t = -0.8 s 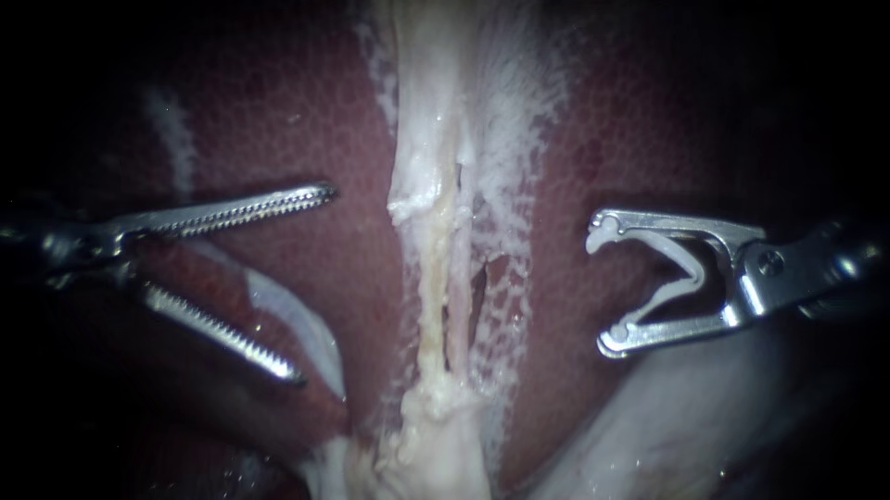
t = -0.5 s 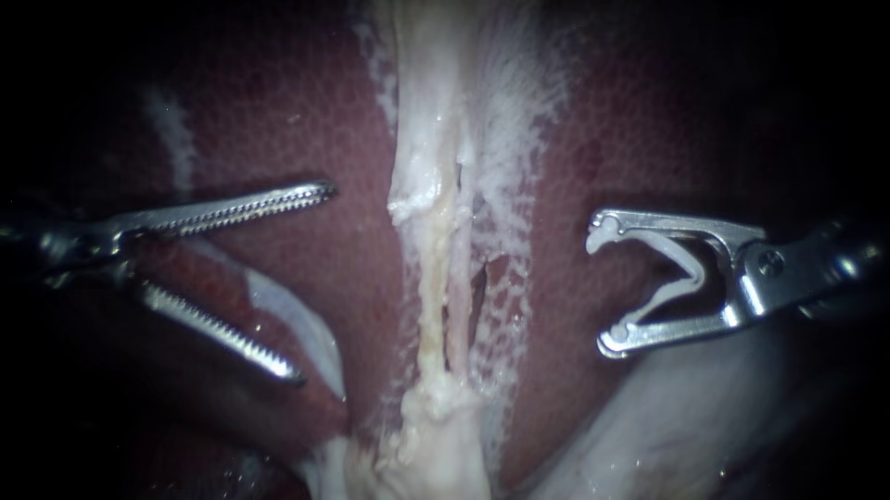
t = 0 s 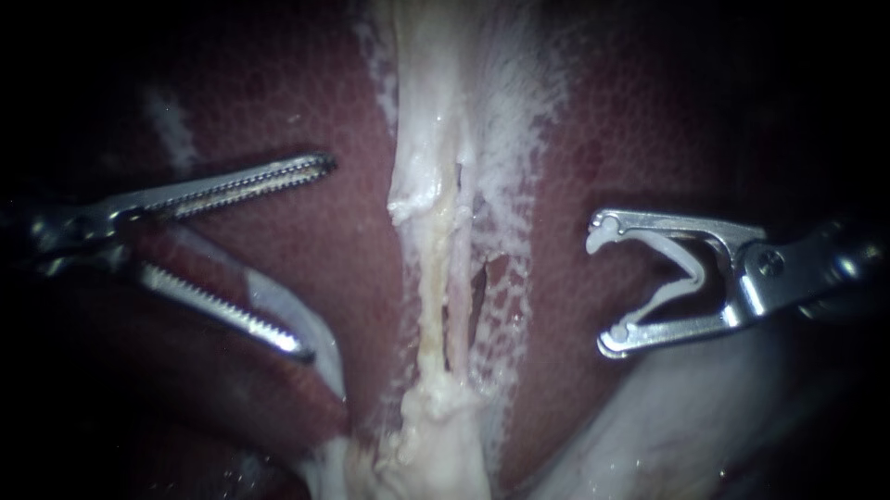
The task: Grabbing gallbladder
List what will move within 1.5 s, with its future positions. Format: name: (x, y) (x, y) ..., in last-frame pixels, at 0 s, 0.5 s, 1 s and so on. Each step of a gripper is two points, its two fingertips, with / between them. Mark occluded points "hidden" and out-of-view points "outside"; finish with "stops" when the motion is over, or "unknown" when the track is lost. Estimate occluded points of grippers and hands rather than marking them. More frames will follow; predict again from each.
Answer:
left gripper: (334, 164)/(313, 357) (373, 159)/(375, 320) (409, 155)/(420, 273) (423, 162)/(432, 210)

